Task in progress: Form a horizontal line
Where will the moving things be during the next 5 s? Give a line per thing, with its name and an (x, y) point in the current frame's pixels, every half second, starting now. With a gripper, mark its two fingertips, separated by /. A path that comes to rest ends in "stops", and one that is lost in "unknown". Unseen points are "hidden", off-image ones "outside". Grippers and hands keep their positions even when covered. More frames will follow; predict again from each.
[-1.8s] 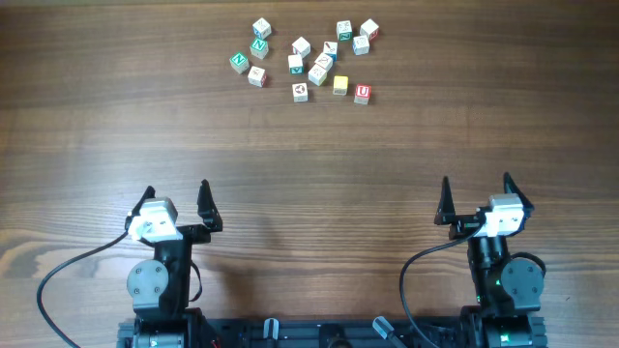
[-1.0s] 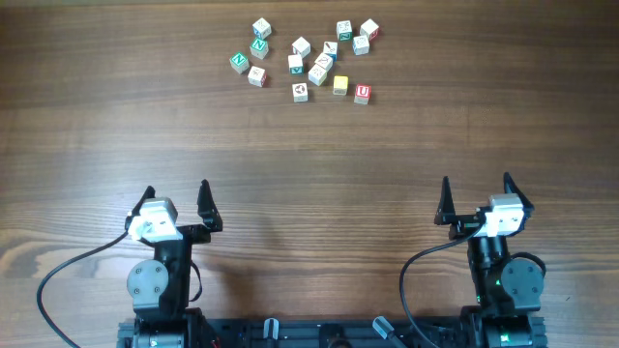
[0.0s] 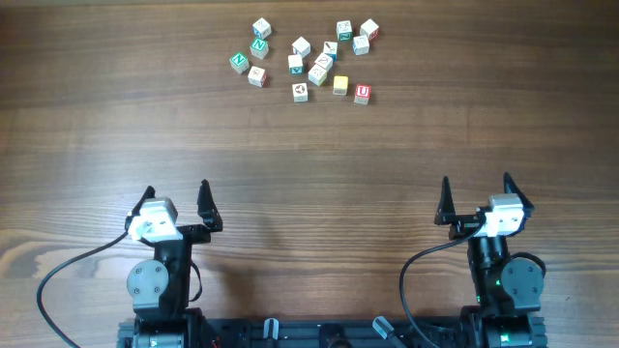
robot's left gripper: (153, 188)/(203, 182) (161, 185)/(212, 183) (170, 191)/(220, 191) (157, 191)/(211, 191) (149, 170)/(205, 166) (180, 157)/(228, 153) (180, 118)/(226, 110) (196, 100)/(242, 92) (211, 80)/(257, 79) (232, 78)/(275, 82) (237, 72)/(279, 75)

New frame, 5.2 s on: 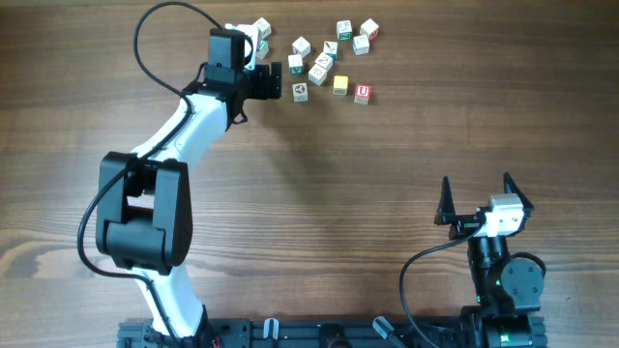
robot's left gripper: (238, 69)/(279, 73) (245, 74)/(281, 78) (249, 71)/(280, 74) (250, 66)/(281, 70) (259, 69)/(274, 71) (259, 72)/(270, 73) (250, 66)/(262, 67) (241, 91)/(253, 91) (274, 139)/(286, 140) (300, 150)/(312, 149) (299, 134)/(313, 131)

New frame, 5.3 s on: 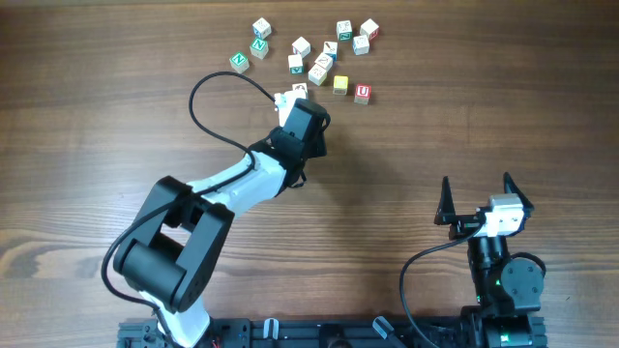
robot's left gripper: (298, 131)/(313, 129) (297, 130)/(312, 128) (290, 126)/(320, 123) (273, 118)/(319, 114) (256, 120)/(305, 117) (232, 114)/(281, 108) (194, 77)/(246, 61) (194, 55)/(247, 41) (216, 59)/(264, 47) (214, 55)/(261, 43) (198, 48)/(244, 35)

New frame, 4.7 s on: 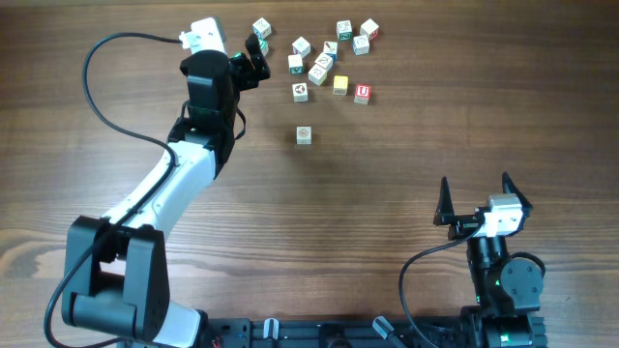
robot's left gripper: (209, 51)/(254, 38) (189, 51)/(234, 38) (182, 24)/(231, 15) (189, 24)/(238, 17) (235, 16)/(279, 14) (266, 41)/(304, 41) (270, 54)/(303, 53) (276, 66)/(309, 65) (280, 60)/(308, 58) (280, 63)/(305, 61) (281, 62)/(298, 61)

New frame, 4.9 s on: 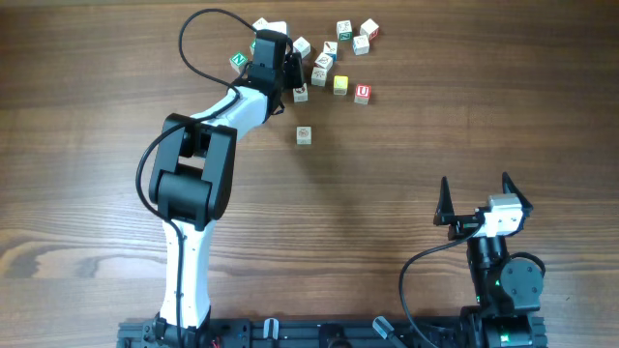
robot's left gripper: (280, 62)/(300, 61) (281, 62)/(292, 62) (272, 61)/(284, 60) (254, 63)/(266, 62) (287, 89)/(298, 89) (324, 101)/(336, 101) (323, 121)/(335, 119) (329, 137)/(341, 134) (329, 136)/(344, 133) (324, 133)/(340, 130) (313, 132)/(356, 126)

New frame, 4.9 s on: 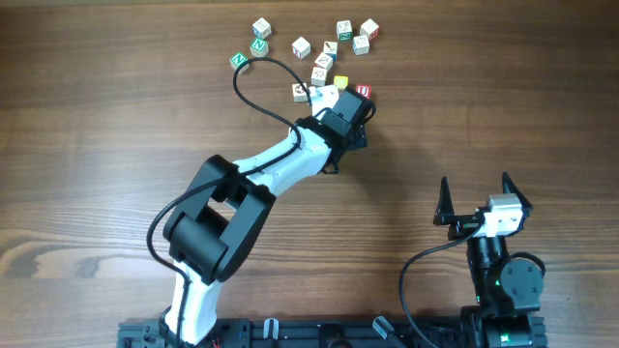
white block with red side: hidden hidden hidden (296, 136) (296, 136) (298, 136) (300, 136) (307, 136) (315, 136) (321, 136) (321, 136)
robot's left gripper: (310, 135)/(352, 128) (326, 122)/(372, 117) (336, 118)/(355, 118) (273, 115)/(273, 115) (272, 136)/(272, 136) (285, 134)/(285, 134) (290, 133)/(290, 133) (292, 132)/(298, 130) (271, 139)/(308, 133) (262, 142)/(303, 135) (262, 142)/(302, 135)

